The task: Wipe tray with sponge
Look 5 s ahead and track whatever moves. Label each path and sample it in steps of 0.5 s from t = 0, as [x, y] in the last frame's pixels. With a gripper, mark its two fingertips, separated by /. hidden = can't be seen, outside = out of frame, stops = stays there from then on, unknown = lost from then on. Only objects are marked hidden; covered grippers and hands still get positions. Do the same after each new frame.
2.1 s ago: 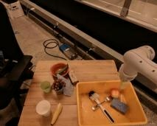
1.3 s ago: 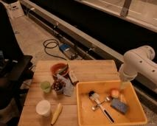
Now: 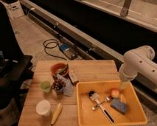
robot's right gripper: [121, 90]/[118, 75] [124, 90]/[120, 75] [124, 93]/[121, 78] [124, 93]/[121, 78] [128, 102]/[126, 87] [128, 105]/[127, 90] [127, 107]/[127, 93] [125, 114]/[125, 100] [122, 116]/[122, 103] [121, 115]/[121, 101] [120, 111]/[120, 105]

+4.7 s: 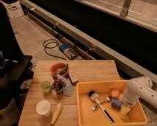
blue sponge: [120, 106] [119, 106] [121, 109] [123, 109] [119, 109] [118, 111] [120, 109] [118, 106] [117, 109] [121, 107] [117, 108]
robot's right gripper: [121, 114]/[121, 102] [120, 110]/[120, 107] [123, 112]/[123, 111] [125, 111]/[125, 110] [122, 109]/[122, 108] [119, 114]/[119, 113] [125, 112]/[124, 111] [120, 108]/[120, 107] [117, 112]/[117, 111] [124, 109]/[124, 108] [118, 110]/[118, 109]

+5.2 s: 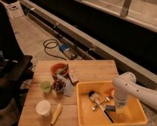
blue sponge: [115, 109] [120, 108] [119, 103] [116, 106] [120, 104] [119, 105] [120, 108] [122, 107] [121, 108] [121, 110] [120, 109]
robot's right gripper: [116, 111]/[116, 110] [122, 110]/[121, 109] [121, 106]/[121, 105] [117, 109]/[117, 108] [124, 108]/[124, 107] [119, 107]/[119, 106] [122, 111]/[122, 110] [125, 109]/[125, 108] [121, 111]/[121, 110] [127, 112]/[127, 111] [122, 110]/[122, 109]

